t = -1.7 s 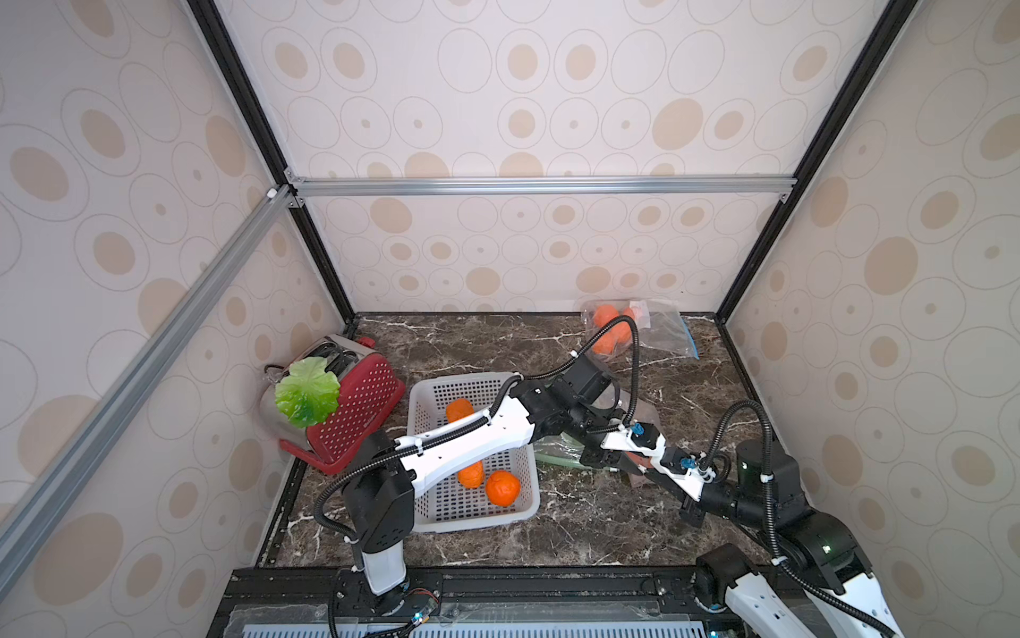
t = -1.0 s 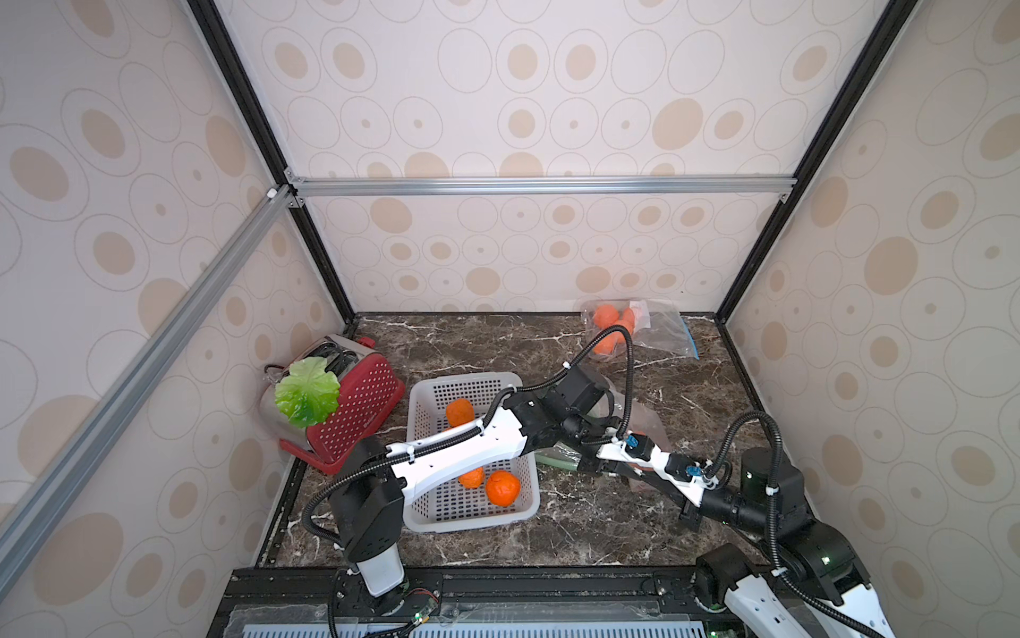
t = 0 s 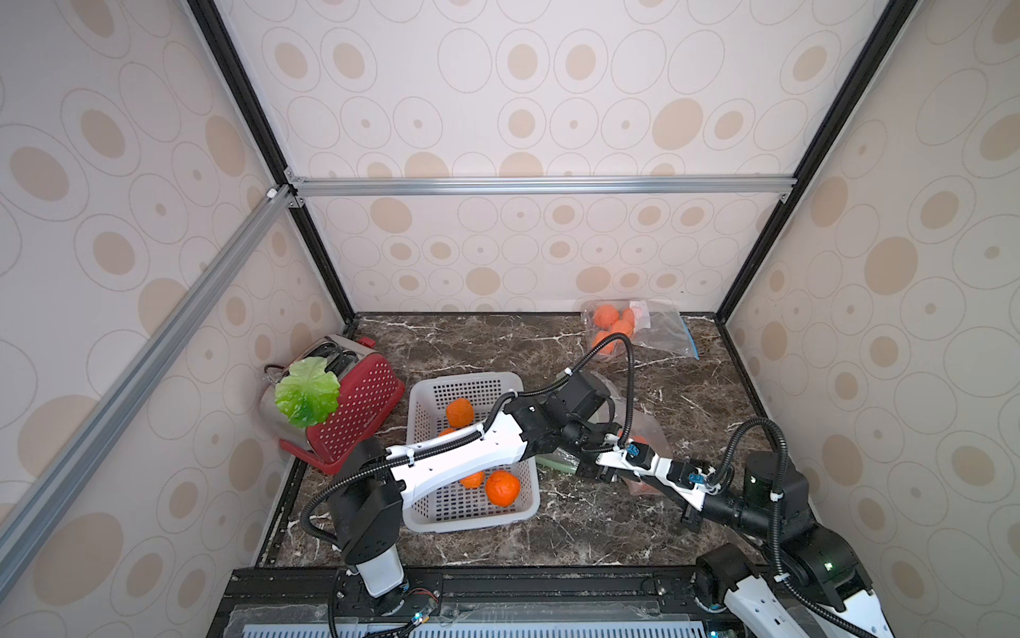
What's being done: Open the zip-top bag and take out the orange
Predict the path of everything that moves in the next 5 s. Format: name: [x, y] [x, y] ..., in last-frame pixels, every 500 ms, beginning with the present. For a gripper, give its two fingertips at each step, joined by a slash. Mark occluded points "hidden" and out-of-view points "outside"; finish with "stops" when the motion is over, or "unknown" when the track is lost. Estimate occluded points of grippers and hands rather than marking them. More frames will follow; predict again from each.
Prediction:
robot's left gripper: [640, 476]/[639, 480] [640, 475]/[639, 479] [651, 475]/[650, 479] [630, 440]/[629, 444] [626, 435]/[625, 439] [629, 441]/[627, 445] [627, 444]/[626, 448] [627, 445]/[626, 449] [642, 452]/[641, 456] [622, 425]/[621, 429] [622, 429]/[621, 433]
robot's right gripper: [643, 475]/[643, 475] [644, 475]/[644, 475] [661, 484]/[661, 484] [685, 493]/[685, 493] [663, 485]/[676, 466] [634, 467]/[647, 443] [629, 451]/[634, 442] [630, 447]/[630, 447] [653, 461]/[653, 461] [671, 466]/[671, 466] [647, 468]/[664, 445]

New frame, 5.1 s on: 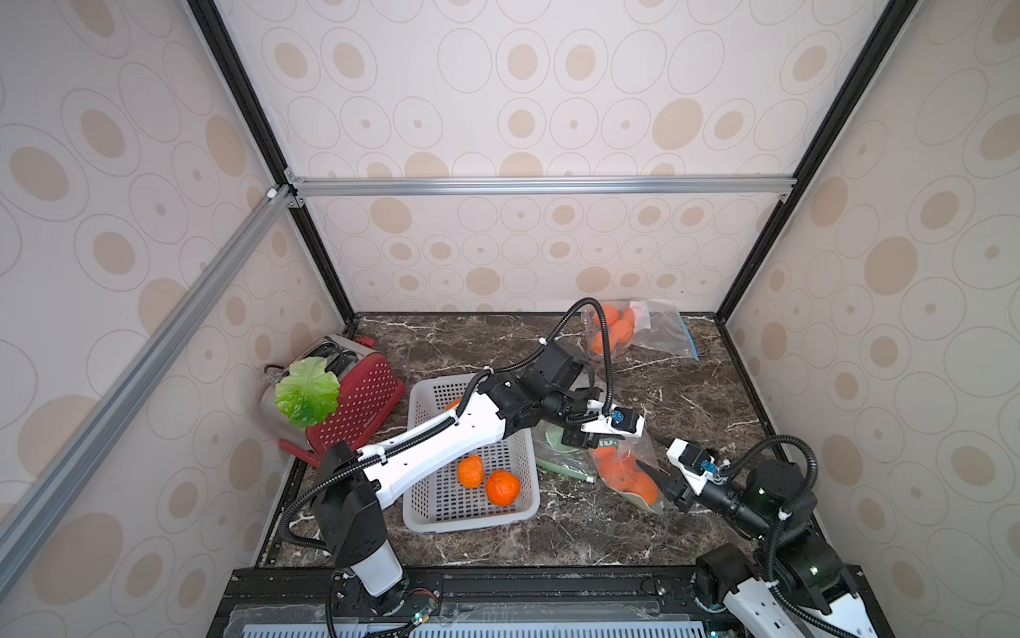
green-zip bag of oranges: [625, 461] [625, 462] [625, 462] [625, 463] [625, 463] [626, 464] [629, 466] [634, 469] [640, 468] [637, 457] [613, 426]
empty green-printed zip bag: [564, 445] [564, 445] [564, 445] [564, 445] [564, 445] [564, 445] [564, 445] [564, 445] [564, 444] [564, 438] [559, 421]
robot's left gripper: [624, 433]/[624, 437] [626, 437]/[625, 441] [627, 434]/[624, 444] [625, 437]/[622, 448] [626, 438]/[624, 447] [627, 440]/[626, 444] [635, 441]/[634, 444] [641, 433]/[640, 437] [636, 422]/[635, 426] [611, 395]/[610, 399] [572, 361]/[572, 365]
robot's right gripper: [639, 460]/[655, 437] [632, 442]/[638, 433] [632, 437]/[632, 437] [633, 441]/[633, 441] [633, 442]/[633, 442] [633, 443]/[633, 443] [648, 451]/[648, 451] [681, 466]/[681, 466] [696, 475]/[696, 475] [702, 476]/[702, 476] [705, 478]/[705, 478]

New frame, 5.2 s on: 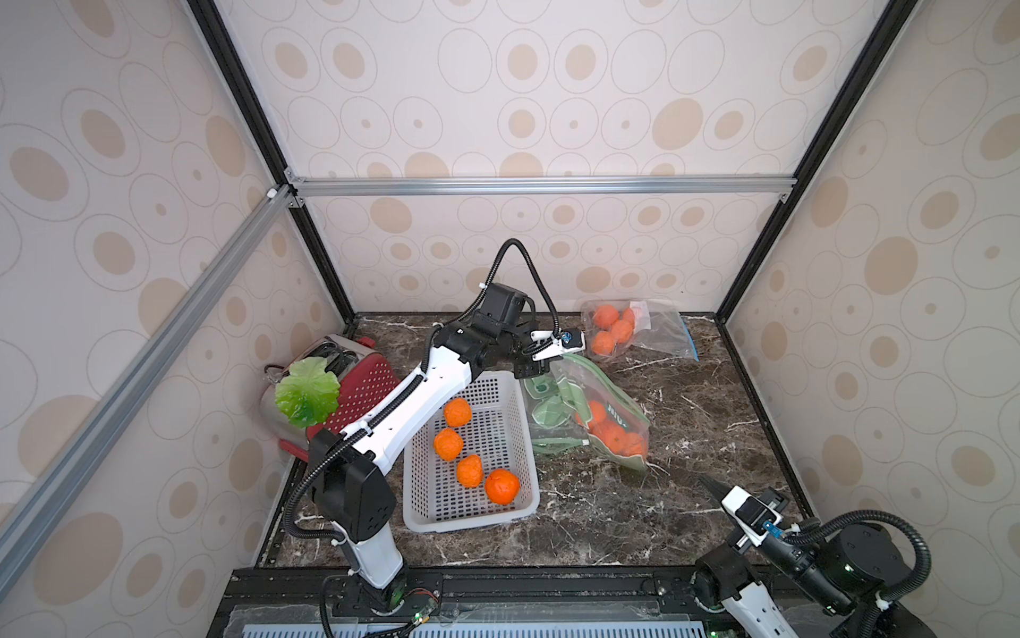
green-zip bag of oranges: [602, 413] [606, 414] [612, 420] [618, 426] [630, 435] [630, 435] [628, 435] [611, 442] [608, 446] stops
robot's left gripper: [562, 354]/[562, 357] [575, 362]/[575, 365] [580, 367]/[580, 371] [581, 368]/[581, 371] [585, 375]/[585, 378] [582, 375]/[582, 378] [579, 376]/[579, 379] [568, 371]/[568, 374] [577, 393]/[578, 396] stops
robot's right gripper: [705, 478]/[705, 478] [660, 457]/[681, 433] [638, 421]/[641, 416] [658, 434]/[658, 434] [673, 443]/[673, 443] [676, 445]/[676, 445] [676, 445]/[676, 445] [666, 463]/[687, 440] [634, 418]/[635, 417] [602, 422]/[602, 422] [598, 426]/[598, 426]

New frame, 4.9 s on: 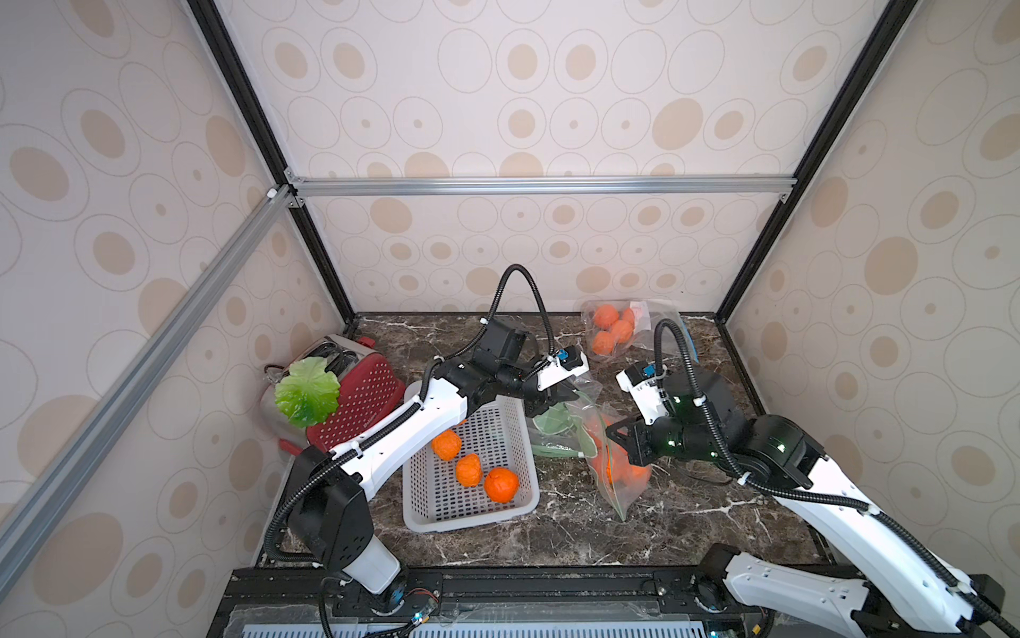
robot's left gripper: [577, 394]/[578, 397] [577, 394]/[578, 397] [577, 393]/[578, 397] [577, 394]/[578, 397] [577, 393]/[578, 396] [577, 404]/[578, 407] [567, 388]/[578, 424] [594, 363]/[610, 403] [613, 419]/[618, 436] [625, 446]/[625, 447] [634, 399]/[635, 400]
robot's right gripper: [604, 429]/[604, 428] [595, 433]/[595, 432] [618, 434]/[619, 434] [619, 435]/[620, 435] [608, 436]/[624, 428] [624, 433]/[628, 431] [624, 397]/[624, 397] [620, 401]/[620, 401] [634, 455]/[641, 449] [667, 460]/[676, 454] [636, 451]/[644, 450]

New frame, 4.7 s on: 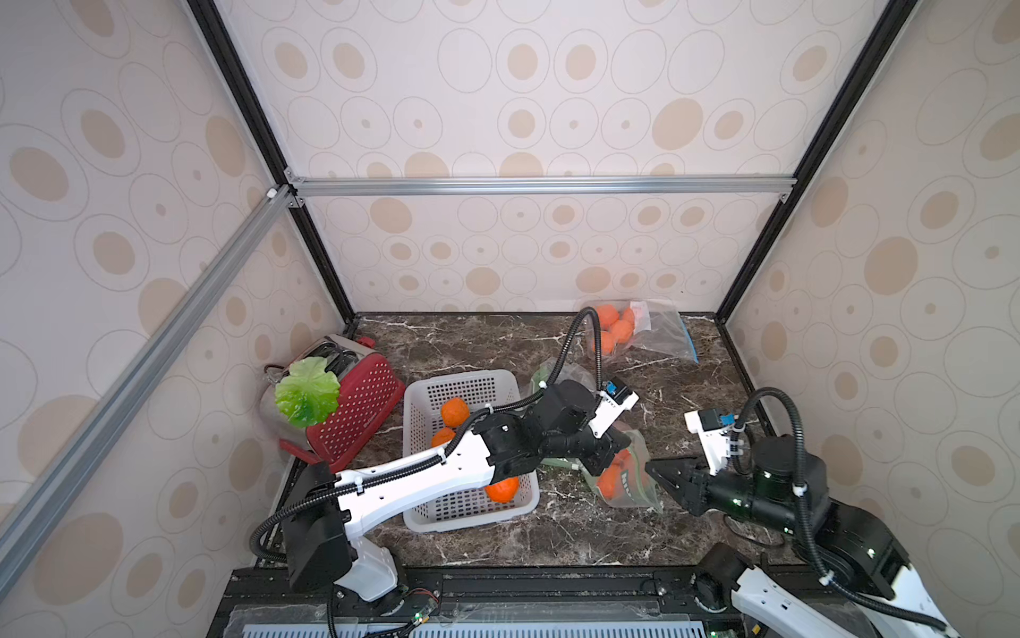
green-zip bag of oranges: [623, 469] [628, 445] [633, 421] [629, 421] [623, 424] stops
empty green-printed zip bag: [561, 419] [560, 419] [558, 419] [557, 425] [556, 430] [556, 432] [555, 434] stops
robot's left gripper: [628, 441]/[628, 442] [643, 347]/[644, 348] [636, 389]/[637, 389] [625, 426]/[626, 426] [631, 418]/[632, 418] [625, 412]/[626, 413] [622, 408]/[623, 408] [623, 405]/[624, 405] [635, 417]/[636, 417] stops
robot's right gripper: [645, 463]/[650, 462] [649, 406]/[656, 406] [644, 410]/[652, 410] [634, 432]/[641, 433] [622, 430]/[629, 430] [610, 437]/[615, 436] [610, 444]/[616, 442] [658, 434]/[666, 434] [629, 426]/[634, 425] [644, 404]/[653, 405] [627, 408]/[637, 409]

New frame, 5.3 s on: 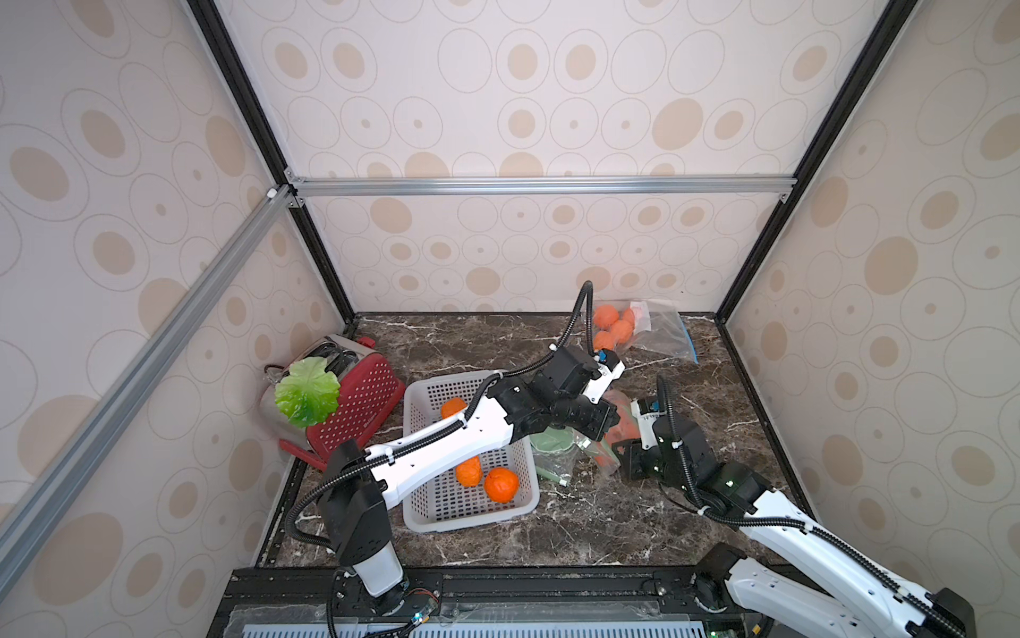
robot's left gripper: [616, 419]/[618, 420] [604, 425]/[606, 426] [609, 427]/[610, 427] [608, 429]/[623, 436] [578, 376]/[603, 384] [599, 383]/[623, 391] [603, 408]/[610, 409] [613, 420]/[614, 420] stops
robot's right gripper: [614, 443]/[623, 442] [609, 446]/[618, 445] [601, 425]/[609, 428] [617, 429]/[627, 434] [653, 440]/[669, 446] [645, 450]/[662, 454] [629, 439]/[644, 444] [649, 428]/[665, 435] [631, 440]/[641, 442] [613, 446]/[624, 449] [608, 443]/[630, 448]

